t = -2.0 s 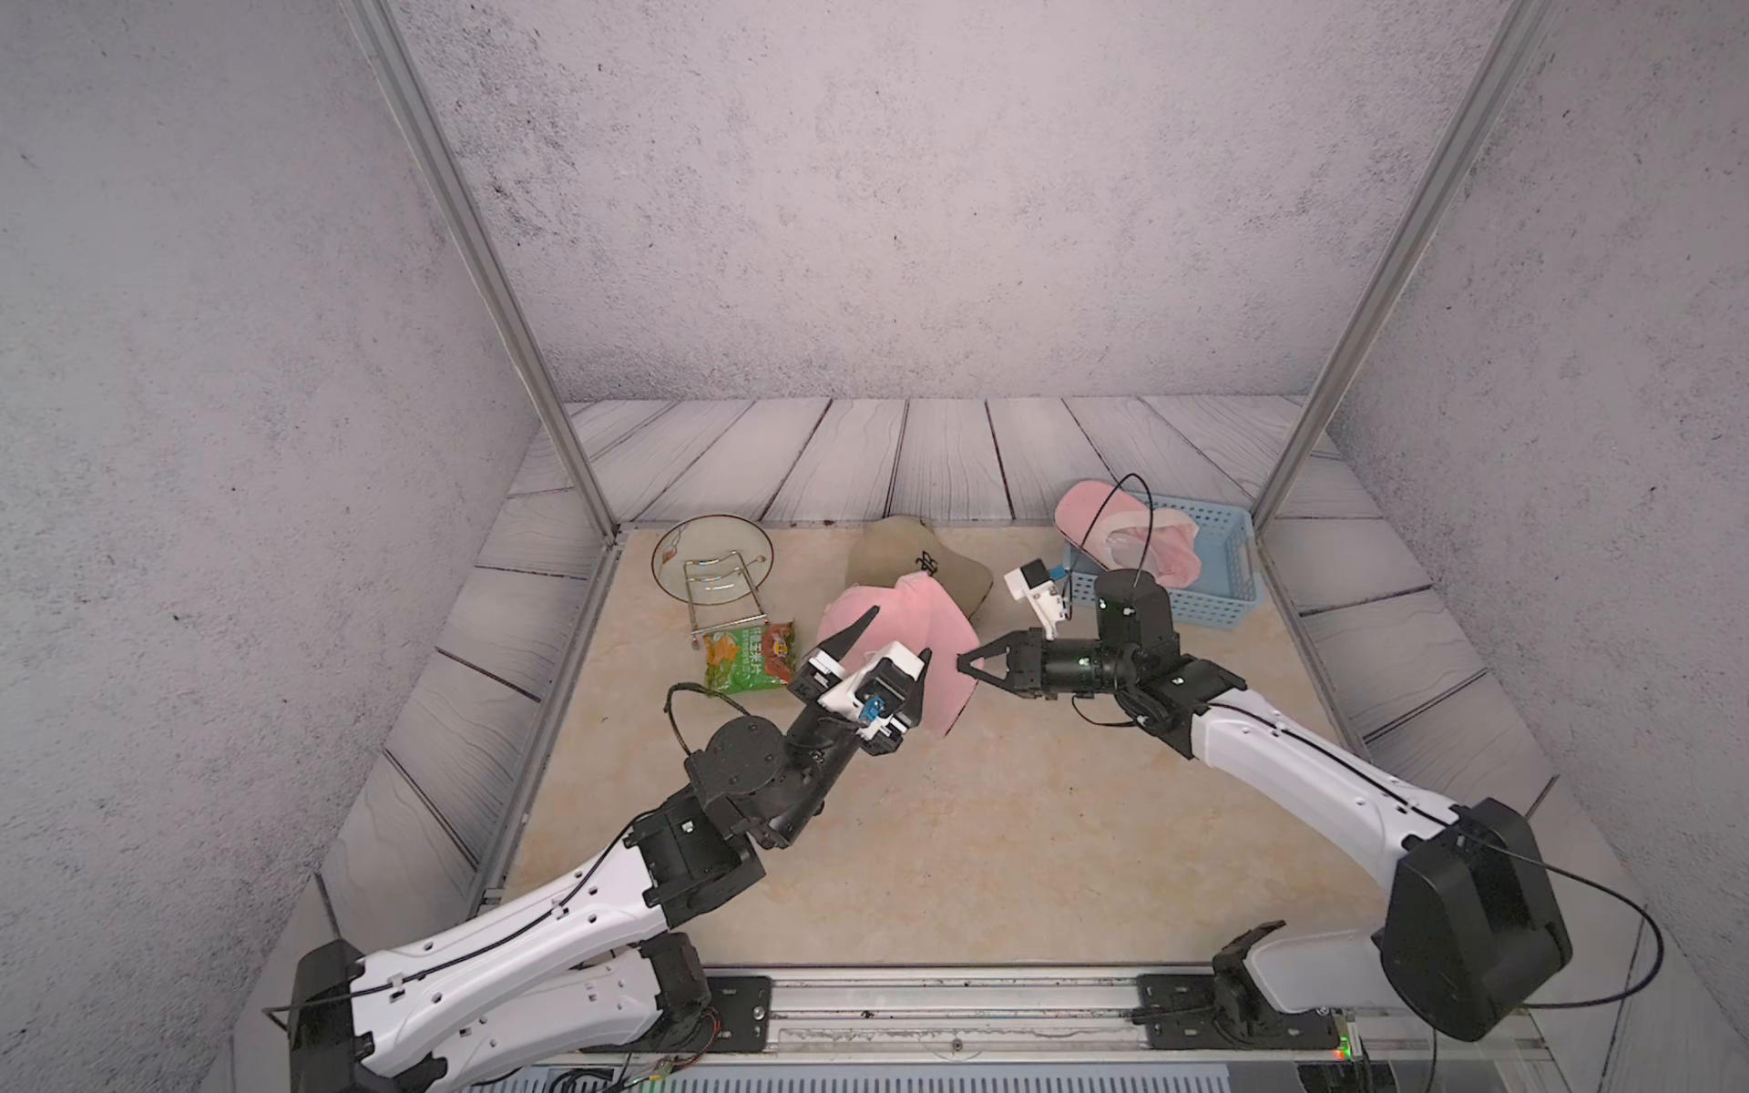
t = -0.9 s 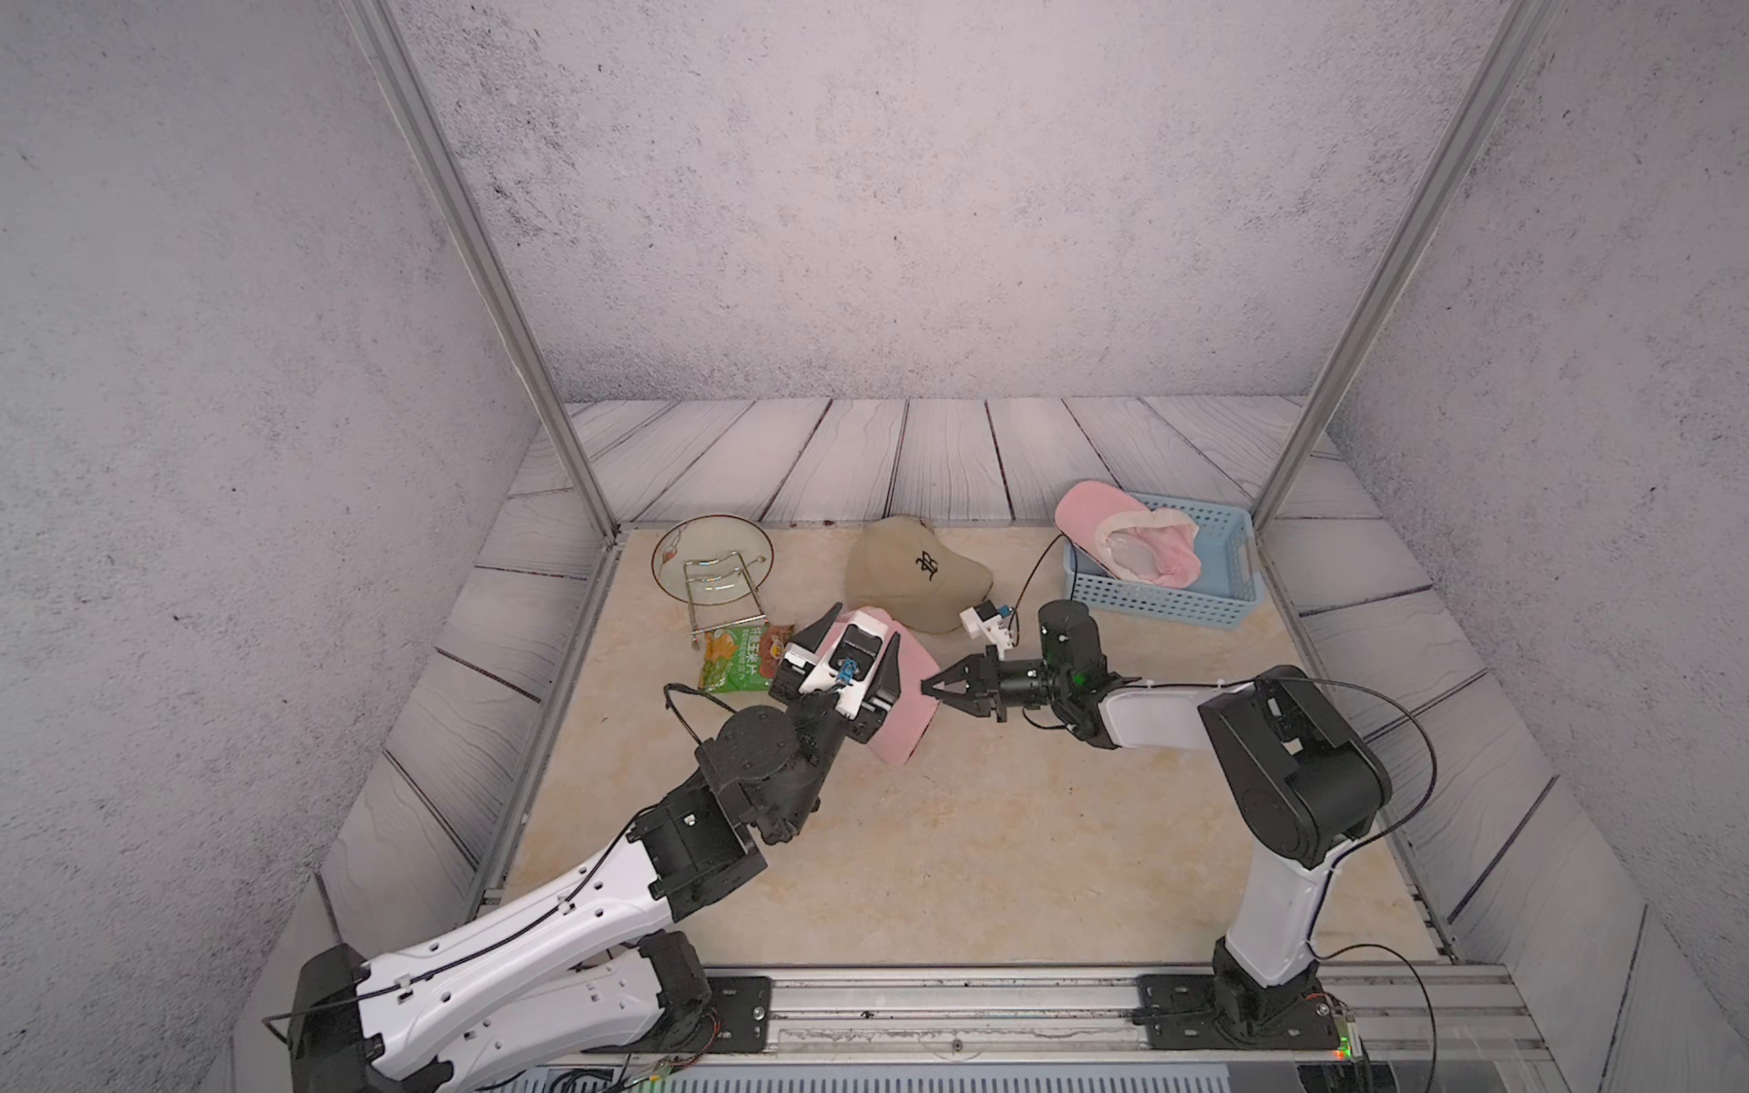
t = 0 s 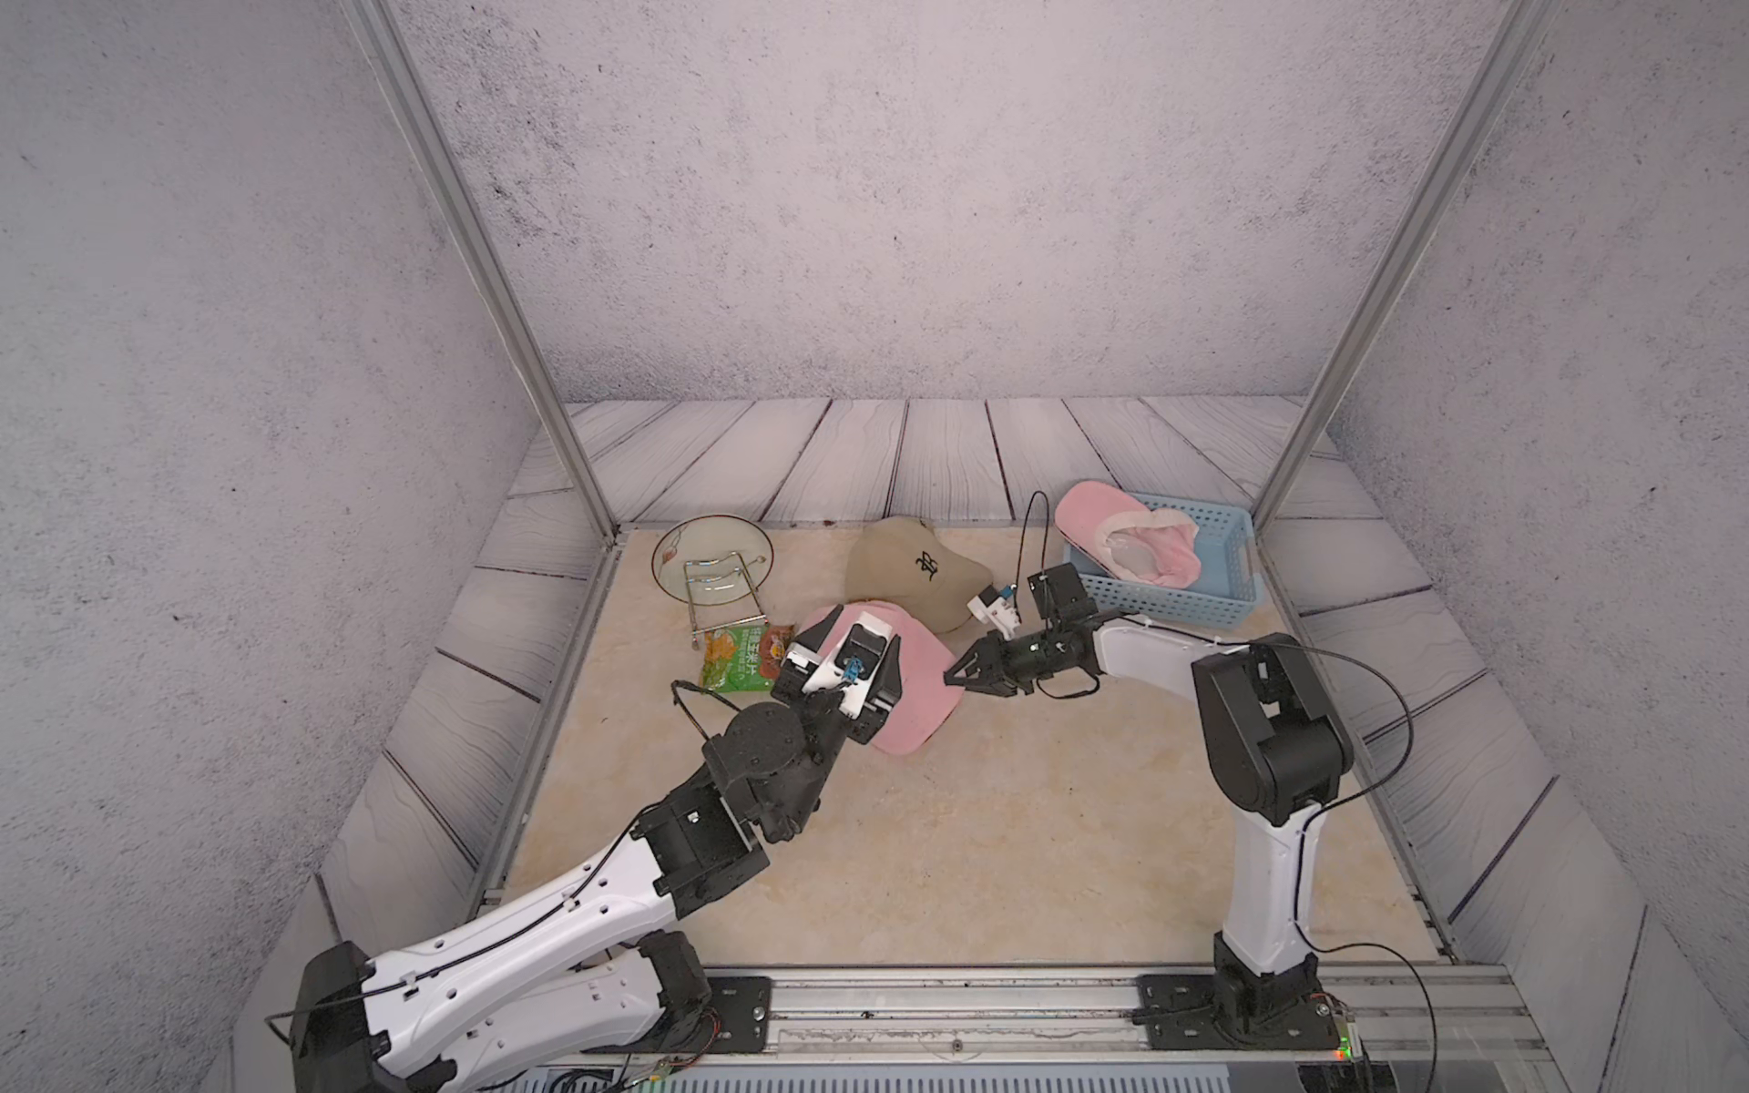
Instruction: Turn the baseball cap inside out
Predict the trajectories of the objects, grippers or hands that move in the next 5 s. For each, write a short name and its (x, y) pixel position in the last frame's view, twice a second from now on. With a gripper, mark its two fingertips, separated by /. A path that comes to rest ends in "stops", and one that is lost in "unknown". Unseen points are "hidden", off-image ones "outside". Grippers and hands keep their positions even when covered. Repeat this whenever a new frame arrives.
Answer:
robot's left gripper: (839, 610)/(894, 639) (834, 609)/(888, 636) (823, 608)/(878, 632) (823, 610)/(878, 633) (817, 612)/(871, 636) (807, 616)/(862, 638) (777, 627)/(833, 634) (783, 648)/(837, 647) stops
robot's right gripper: (945, 680)/(953, 684) (965, 674)/(990, 677) (974, 746)/(989, 745) (939, 742)/(951, 741) (945, 717)/(957, 718) (960, 676)/(974, 677) (1060, 578)/(1091, 582) (1064, 558)/(1095, 544) (1078, 541)/(1102, 527) (1081, 553)/(1103, 540) (1083, 561)/(1094, 554)

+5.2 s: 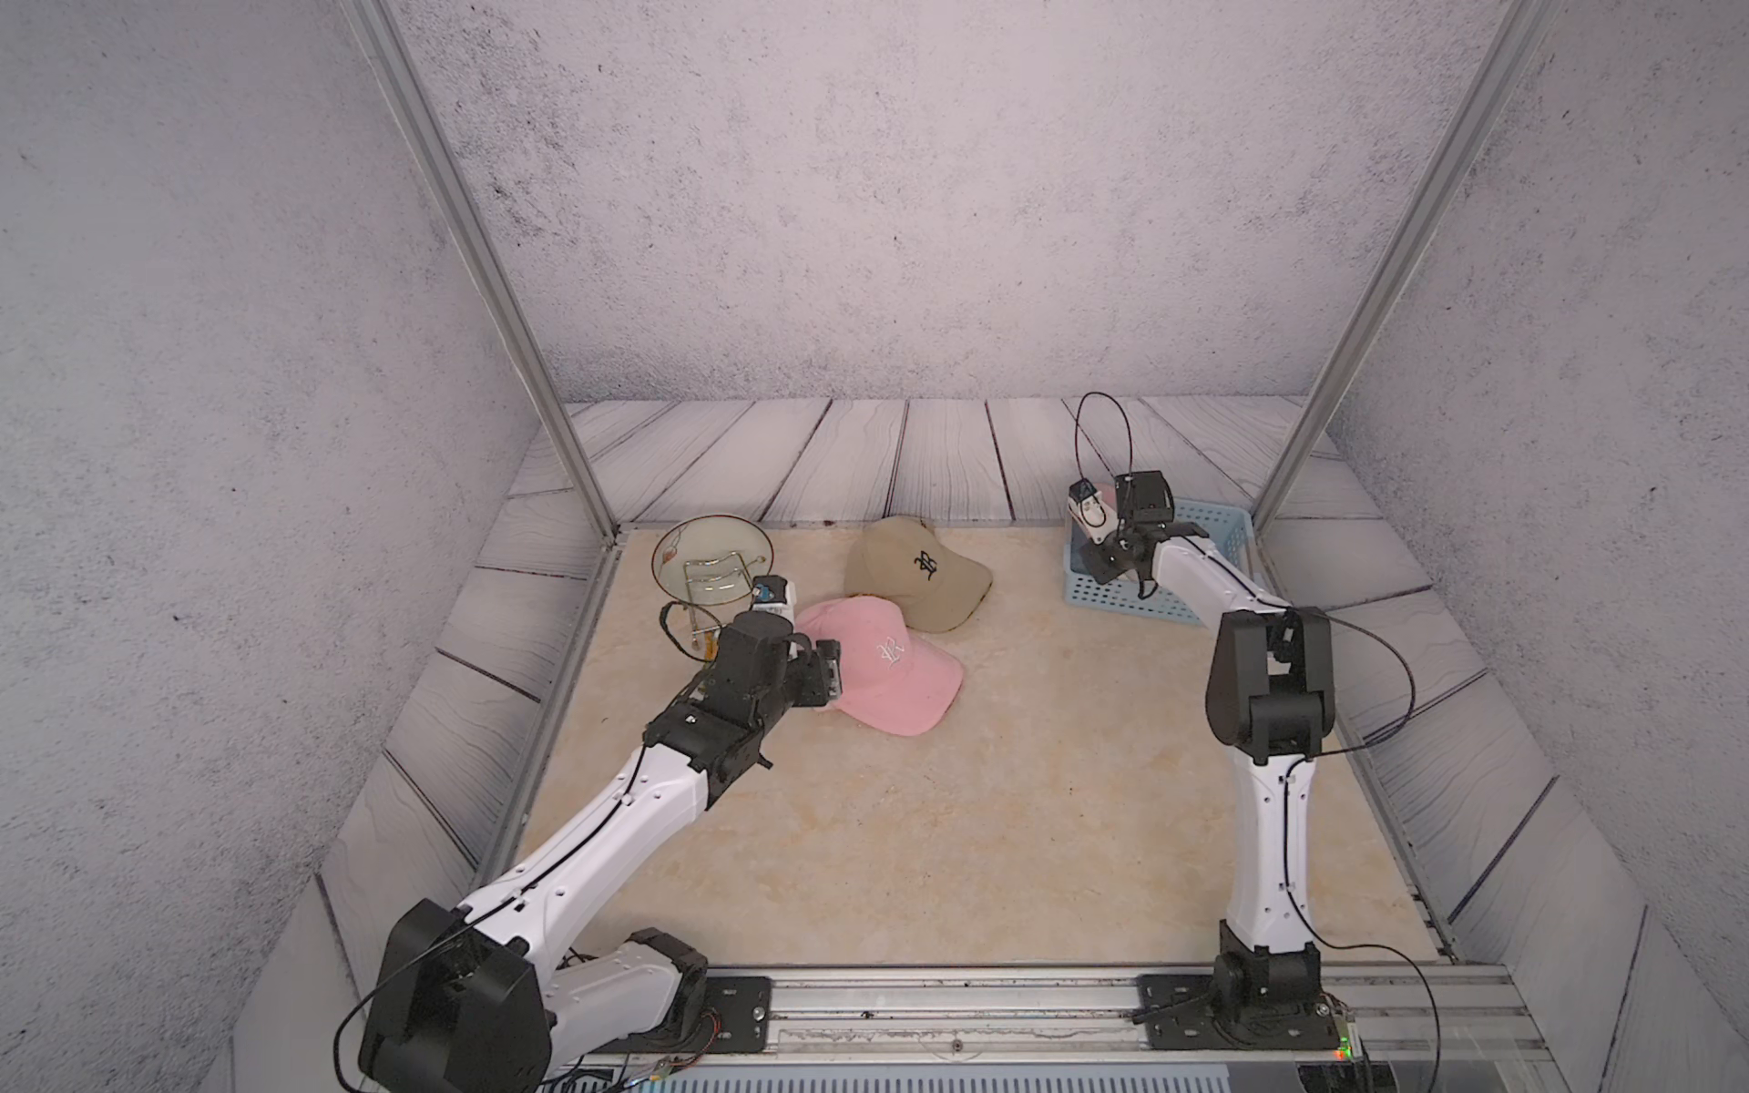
pink baseball cap with white lining: (1140, 533) (1149, 469) (1087, 520) (1026, 667) (1008, 726) (1006, 719) (971, 680) (960, 737) (949, 748) (938, 758) (933, 760)
robot's left gripper: (784, 650)/(837, 648) (794, 645)/(848, 648) (827, 610)/(874, 626) (916, 556)/(947, 625) (979, 617)/(970, 684) (982, 692)/(982, 696) (935, 638)/(939, 640) (912, 704)/(915, 703) (899, 716)/(902, 715) stops
robot's right gripper: (1094, 551)/(1097, 549) (1124, 491)/(1127, 489) (1101, 490)/(1104, 489) (1050, 659)/(1051, 658) (1020, 709)/(1021, 708) (1024, 695)/(1033, 680) (1040, 674)/(1066, 655) (1002, 755)/(1020, 747) (986, 763)/(1010, 759) (977, 772)/(999, 769) (970, 774)/(989, 771)

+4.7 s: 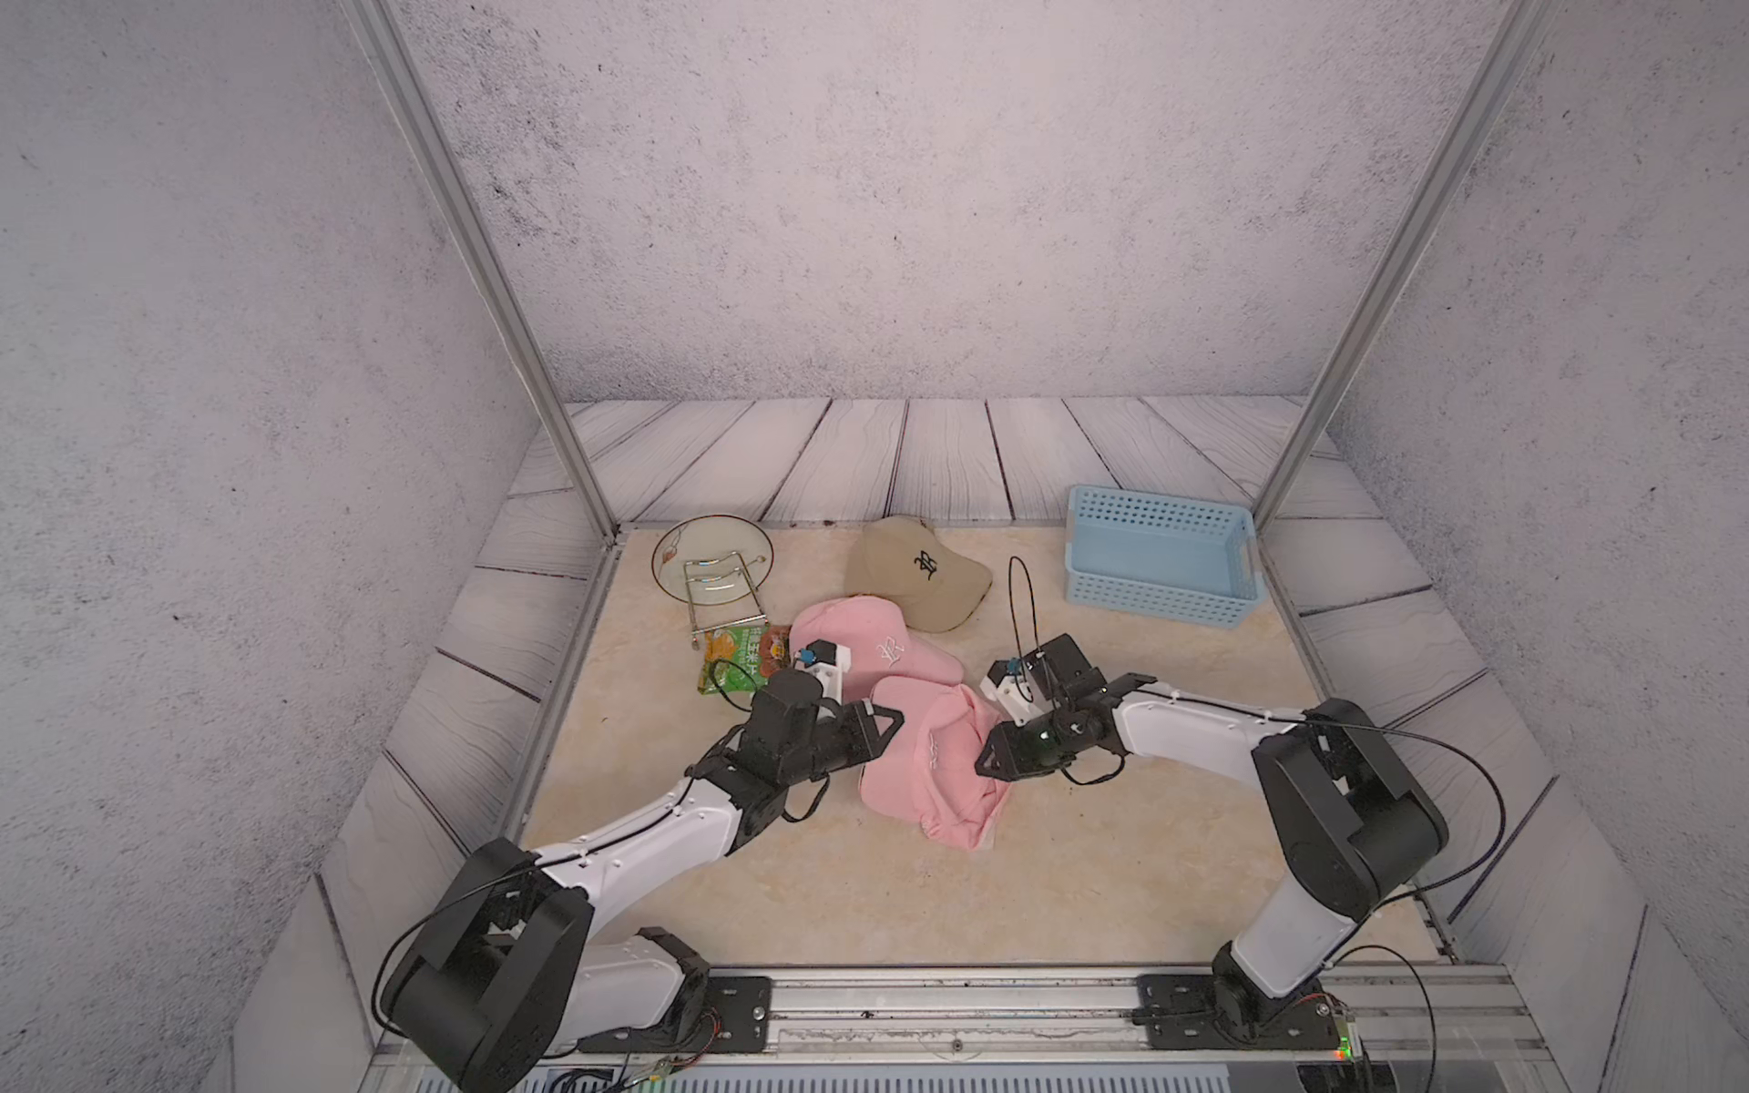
pink baseball cap with white lining: (935, 760) (933, 760) (929, 761) (926, 749) (906, 751) (919, 693) (939, 667) (951, 665) (954, 684) (962, 707) (963, 704)
robot's left gripper: (898, 719)/(901, 718) (898, 720)/(901, 719) (899, 718)/(902, 716) (853, 723)/(856, 721) (842, 722)/(845, 721) (874, 668)/(876, 666) (877, 625)/(878, 620) (899, 634)/(899, 629) (882, 607)/(930, 591) (898, 604)/(946, 664) (939, 661)/(941, 665)
robot's right gripper: (975, 771)/(990, 769) (964, 775)/(984, 770) (961, 766)/(967, 765) (987, 734)/(991, 733) (1066, 699)/(1067, 699) (1011, 735)/(1031, 710) (963, 753)/(982, 705) (962, 706)/(979, 679) (992, 669)/(996, 665) (1008, 688)/(1011, 684) (1004, 715)/(1007, 710)

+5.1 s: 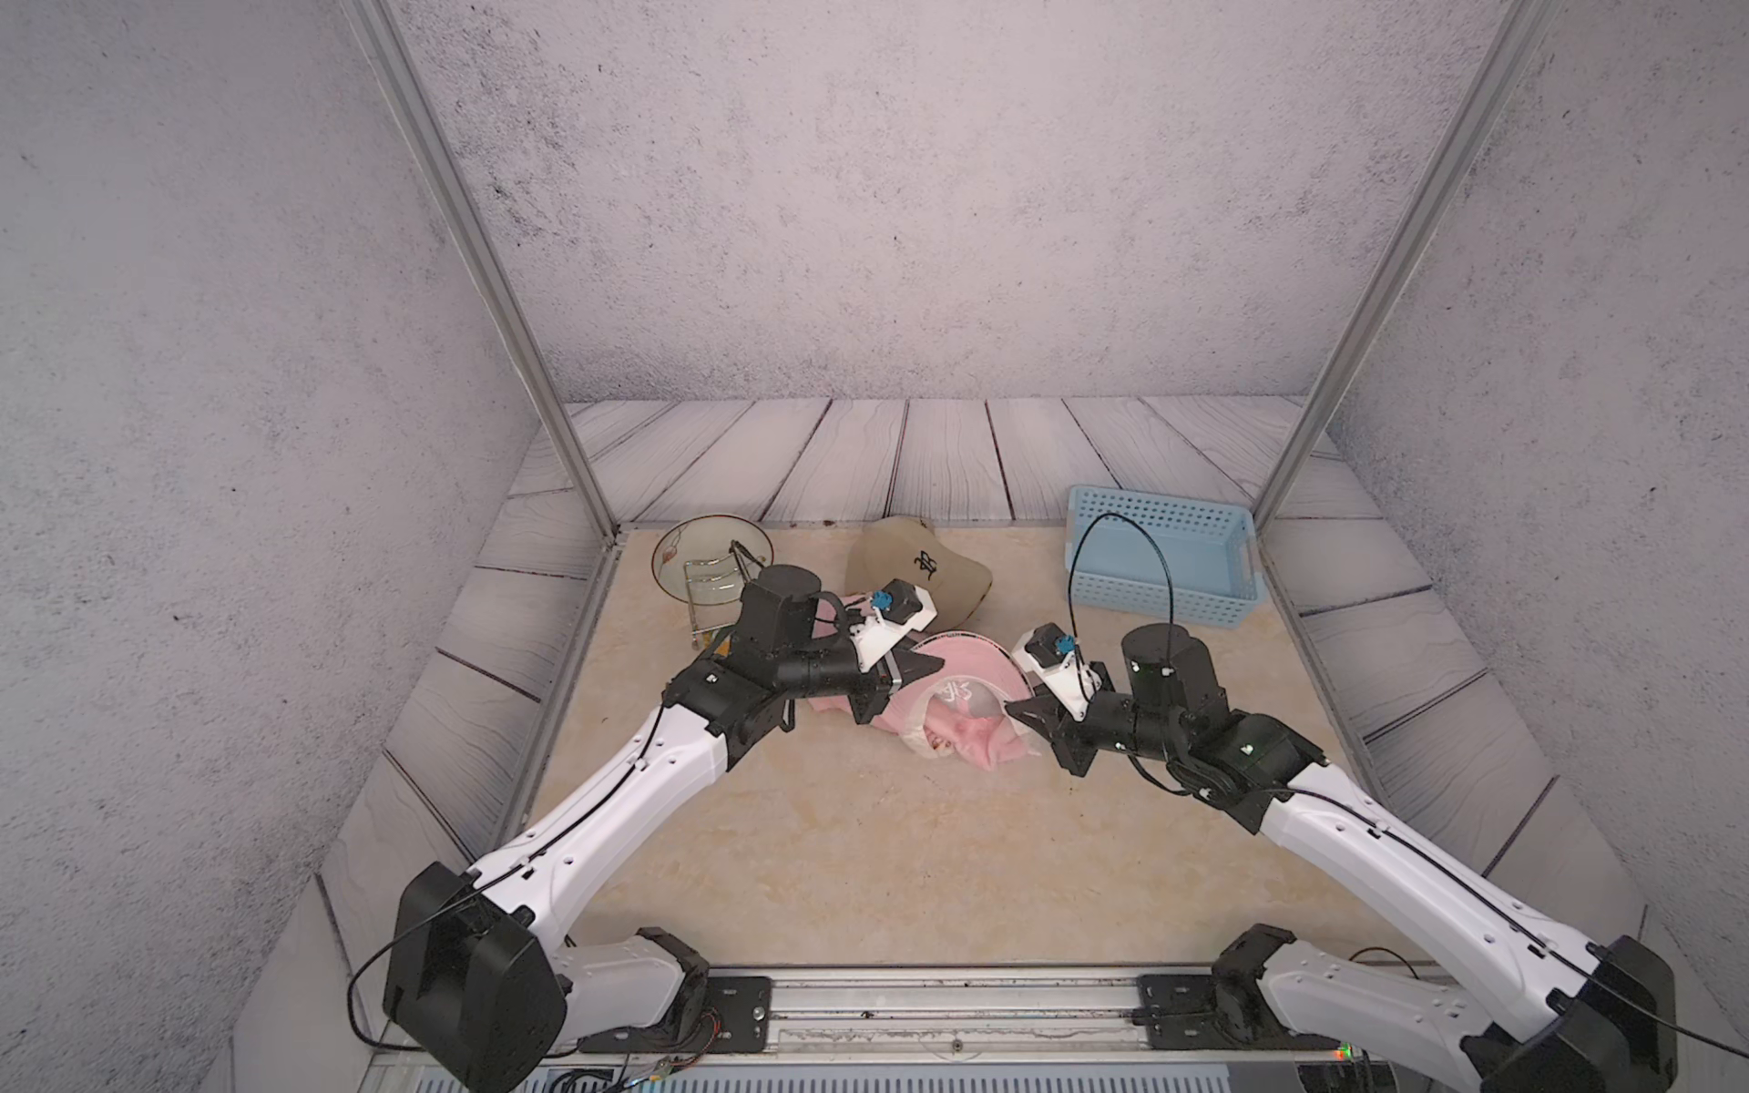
pink baseball cap with white lining: (962, 700) (939, 693) (930, 683) (927, 676) (931, 677) (941, 662) (957, 642) (962, 645) (978, 618) stops
robot's left gripper: (940, 660)/(942, 664) (914, 649)/(916, 653) (898, 631)/(901, 635) (897, 629)/(900, 633) (901, 635)/(903, 638) (889, 622)/(892, 624) (895, 599)/(898, 600) (898, 603)/(901, 604) (909, 591)/(912, 590) (927, 594)/(930, 593) (932, 582)/(935, 582)
robot's right gripper: (1006, 710)/(1008, 706) (988, 715)/(996, 696) (983, 734)/(990, 715) (984, 725)/(985, 724) (1015, 657)/(1016, 657) (1036, 673)/(1050, 672) (1029, 684)/(1065, 675) (1026, 695)/(1059, 670) (975, 748)/(996, 707) (981, 727)/(1001, 696) (972, 738)/(972, 736)

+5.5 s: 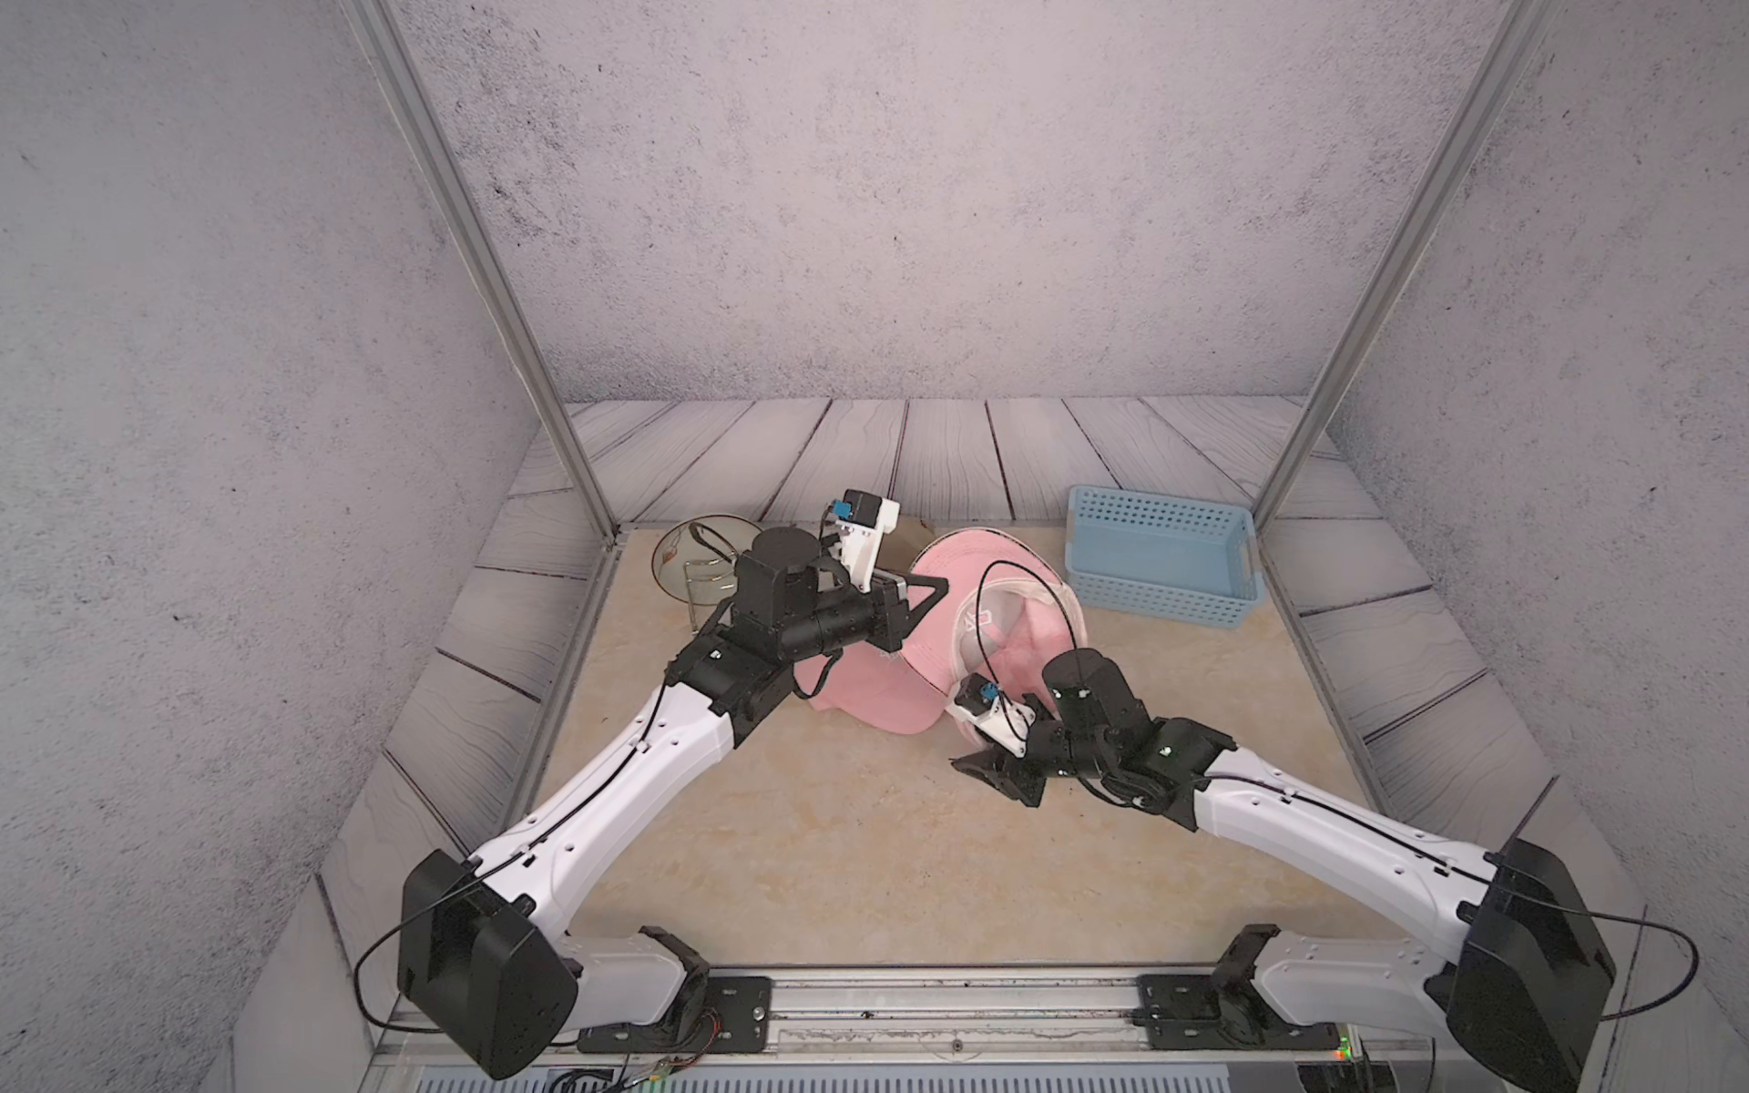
pink baseball cap with white lining: (995, 620) (987, 648) (1012, 678) (1024, 683) (1017, 684) (1017, 691) (1017, 698) (1014, 690) (1019, 681) (1002, 685) (980, 630)
robot's left gripper: (941, 583)/(944, 584) (929, 600)/(932, 601) (959, 621)/(962, 622) (982, 626)/(984, 625) (964, 630)/(967, 629) (962, 628)/(965, 628) (974, 640)/(976, 640) (961, 631)/(964, 631) (958, 628)/(961, 629) (954, 634)/(957, 635) (934, 586)/(937, 588)
robot's right gripper: (953, 767)/(964, 737) (992, 721)/(1020, 682) (997, 672)/(1002, 667) (1011, 654)/(1017, 650) (1062, 650)/(1069, 648) (1039, 683)/(1047, 678) (973, 721)/(978, 714) (987, 746)/(992, 740) (1045, 707)/(1053, 701) (1000, 707)/(1033, 679) (1008, 642)/(1053, 614)

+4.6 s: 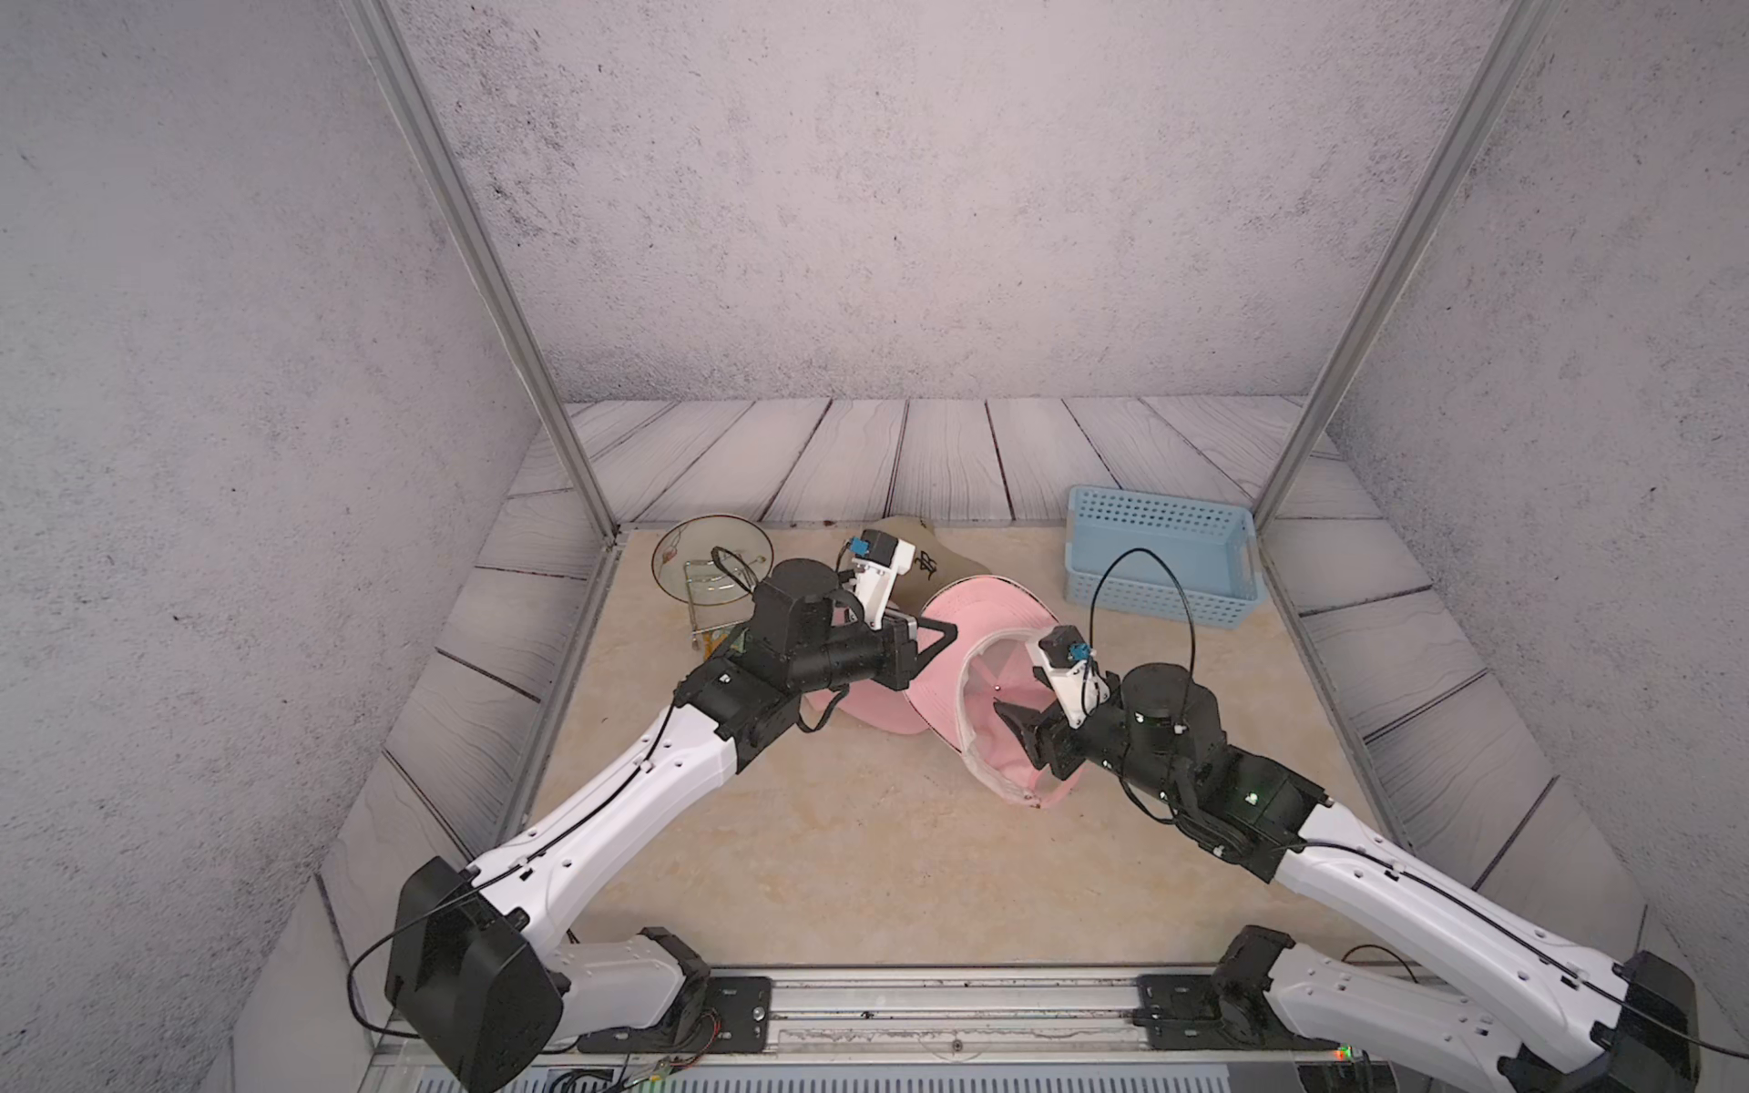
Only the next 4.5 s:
pink baseball cap with white lining: (997, 686) (973, 609) (978, 555) (984, 560) (971, 570) (924, 620) (883, 659) (834, 735) (811, 759) (809, 779)
robot's left gripper: (951, 630)/(954, 631) (937, 573)/(940, 575) (974, 569)/(978, 572) (993, 585)/(996, 589) (995, 599)/(1000, 606) (926, 574)/(984, 630) (781, 599)/(853, 625) (758, 613)/(829, 631) (770, 621)/(839, 639) (777, 622)/(845, 641)
robot's right gripper: (997, 703)/(1035, 671) (1008, 619)/(1051, 597) (1004, 580)/(1042, 588) (1016, 566)/(1045, 583) (1020, 579)/(1030, 586) (1029, 611)/(1032, 613) (953, 673)/(954, 673) (899, 745)/(900, 745) (860, 761)/(861, 762) (871, 787)/(872, 788)

